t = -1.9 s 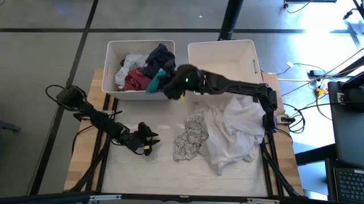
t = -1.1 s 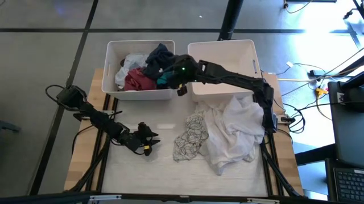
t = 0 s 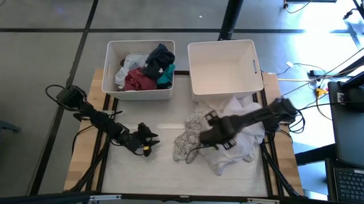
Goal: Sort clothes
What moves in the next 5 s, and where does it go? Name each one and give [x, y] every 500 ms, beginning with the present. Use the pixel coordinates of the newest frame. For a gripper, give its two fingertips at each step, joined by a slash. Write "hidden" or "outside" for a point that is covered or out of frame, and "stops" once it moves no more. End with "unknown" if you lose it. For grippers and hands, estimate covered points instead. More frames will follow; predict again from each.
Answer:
white shirt: [233, 134] [233, 134] [232, 134] [228, 132] [220, 121] [210, 96] [208, 72] [215, 53] [218, 52] [218, 63] [218, 72]
white textured garment: [221, 114] [221, 114] [221, 114] [220, 114] [218, 113] [216, 112] [213, 110] [211, 108] stops
robot's right gripper: [220, 134]/[214, 124] [232, 132]/[233, 122] [230, 134]/[230, 130] [225, 128]/[225, 128] [220, 107]/[220, 106] [224, 76]/[224, 75] [234, 25]/[235, 24] outside [228, 37]/[228, 36] [221, 63]/[222, 60] [227, 67]/[228, 56]

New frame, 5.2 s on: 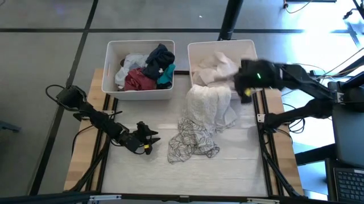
white textured garment: [210, 108] [210, 108] [209, 107] [205, 105] [199, 101] [195, 96] [210, 71] [231, 63] [220, 76] [217, 77] [217, 75]
robot's right gripper: [230, 88]/[230, 77] [236, 120]/[236, 110] [222, 113]/[225, 104] [205, 119]/[205, 109] [195, 111]/[195, 109] [198, 87]/[198, 87] [240, 10]/[240, 10] [241, 12]/[241, 11] [217, 52]/[217, 51] [216, 65]/[216, 59] [217, 86]/[216, 74]

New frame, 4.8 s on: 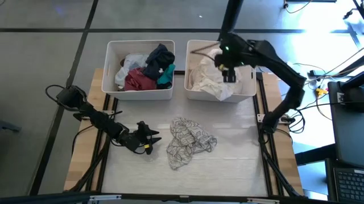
black-and-white patterned garment: [189, 142] [189, 142] [188, 142] [185, 143] [182, 143] [187, 134] [199, 107] [214, 60] [217, 61] [214, 69] [214, 70]
robot's right gripper: [220, 71]/[220, 60] [210, 115]/[205, 104] [200, 140]/[196, 130] [198, 142]/[195, 133] [197, 139]/[197, 137] [196, 131]/[195, 130] [203, 99]/[204, 98] [229, 40]/[230, 39] [221, 63]/[221, 62] [218, 77]/[219, 75] [229, 74]/[230, 63]

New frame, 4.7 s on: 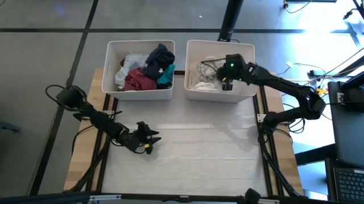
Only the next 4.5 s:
robot's left gripper: [159, 133]/[161, 138] [161, 132]/[162, 138] [158, 127]/[158, 129] [152, 123]/[152, 123] [149, 121]/[149, 121] [144, 118]/[144, 118] [143, 115]/[143, 115] stops
robot's right gripper: [219, 74]/[220, 69] [229, 81]/[229, 70] [227, 118]/[224, 107] [228, 128]/[226, 123] [230, 124]/[230, 123] stops

